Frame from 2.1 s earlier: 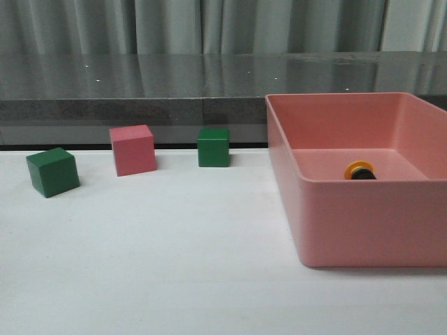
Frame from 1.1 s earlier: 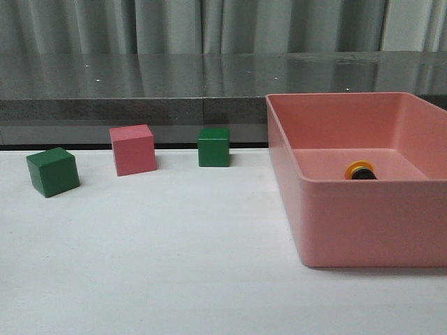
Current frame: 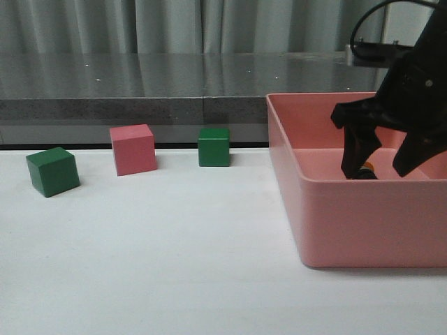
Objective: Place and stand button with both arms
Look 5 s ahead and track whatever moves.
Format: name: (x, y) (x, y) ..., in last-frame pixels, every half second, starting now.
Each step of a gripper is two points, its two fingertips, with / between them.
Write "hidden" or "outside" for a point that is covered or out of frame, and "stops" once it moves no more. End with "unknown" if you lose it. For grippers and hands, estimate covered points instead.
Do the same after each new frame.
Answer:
yellow-capped push button: (365, 181) (365, 165) (288, 92) (200, 128) (166, 212) (168, 220) stops
robot's right gripper: (377, 147)/(418, 148) (381, 169)/(407, 169) (332, 32)/(351, 27) (213, 134)/(217, 119) (201, 190)/(204, 172) (197, 181)/(202, 157) (258, 22)/(258, 22) outside outside stops

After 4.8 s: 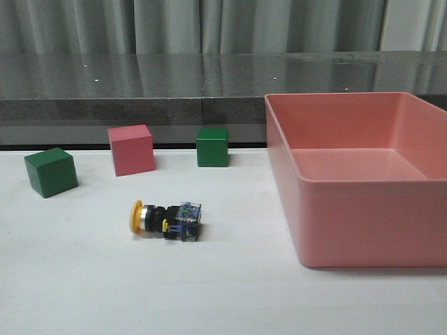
yellow-capped push button: (168, 220) (168, 220) (168, 220) (168, 220) (168, 220) (168, 220) (168, 220) (168, 220) (168, 220) (168, 220) (161, 203)
robot's left gripper: outside outside outside (20, 80)/(63, 96) (65, 90)/(103, 109) (75, 91)/(111, 113) (101, 96)/(118, 123) (119, 126)/(124, 150) (134, 183)/(132, 215) (146, 201)/(145, 234) (147, 207)/(147, 222)

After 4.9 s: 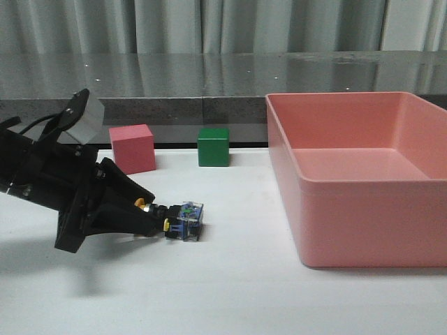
yellow-capped push button: (168, 220) (133, 133) (103, 150) (87, 184) (84, 204) stops
robot's left gripper: (147, 207)/(147, 222) (113, 116)/(112, 133) (102, 123)/(85, 141) (101, 154)/(82, 170) (104, 170)/(84, 186) (99, 148)/(52, 186) outside outside outside stops

